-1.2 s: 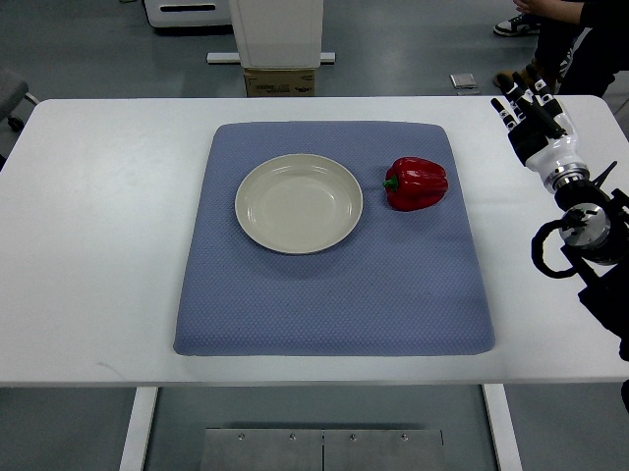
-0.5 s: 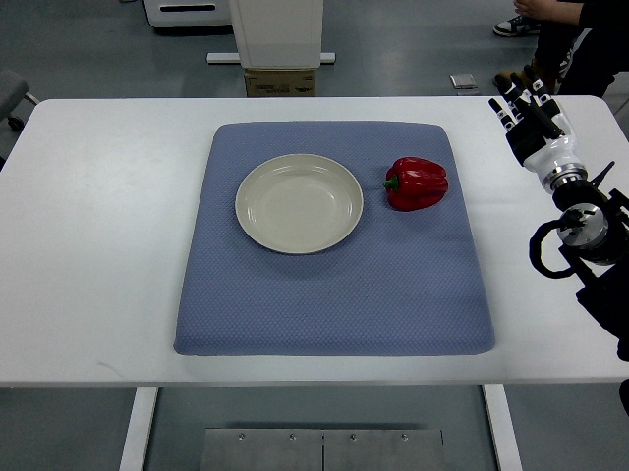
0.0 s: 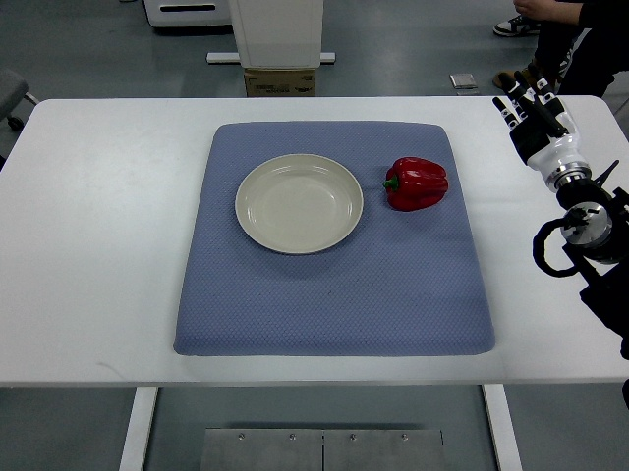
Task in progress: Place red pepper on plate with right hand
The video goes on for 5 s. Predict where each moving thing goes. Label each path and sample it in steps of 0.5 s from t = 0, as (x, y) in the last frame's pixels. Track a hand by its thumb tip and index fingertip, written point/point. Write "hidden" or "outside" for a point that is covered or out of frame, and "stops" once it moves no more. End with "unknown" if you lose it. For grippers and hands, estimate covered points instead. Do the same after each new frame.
right robot hand: (521, 98)/(532, 65) (523, 96)/(534, 62) (526, 94)/(536, 60) (529, 91)/(538, 58) (503, 109)/(511, 66) (426, 135)/(440, 72) (414, 169)/(406, 95) (407, 190)/(394, 118) (401, 207)/(383, 137) (400, 203)/(384, 134) (395, 200)/(382, 144)

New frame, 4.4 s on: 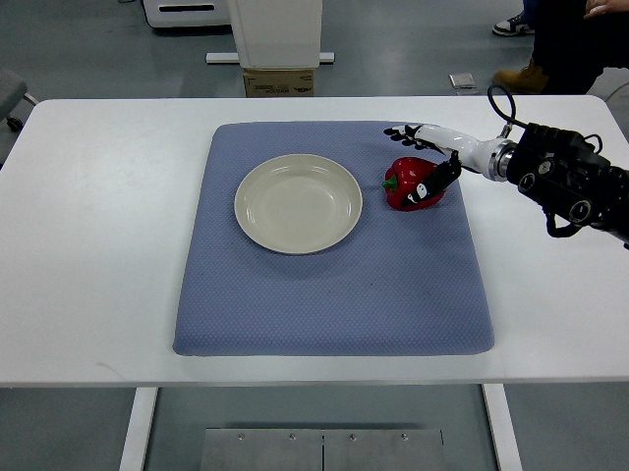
red bell pepper: (416, 184) (411, 179) (407, 175) (392, 167) (338, 160) (343, 158) (333, 158) (319, 161) (312, 185) (317, 197) (319, 197)
right robot hand: (401, 204)/(384, 132) (396, 201)/(382, 142) (392, 198)/(380, 152) (377, 192)/(365, 148) (323, 185)/(310, 139) (327, 183)/(315, 137) (317, 181)/(307, 136) (303, 183)/(294, 138) (298, 205)/(287, 155) (303, 215)/(291, 143) (296, 168)/(305, 92)

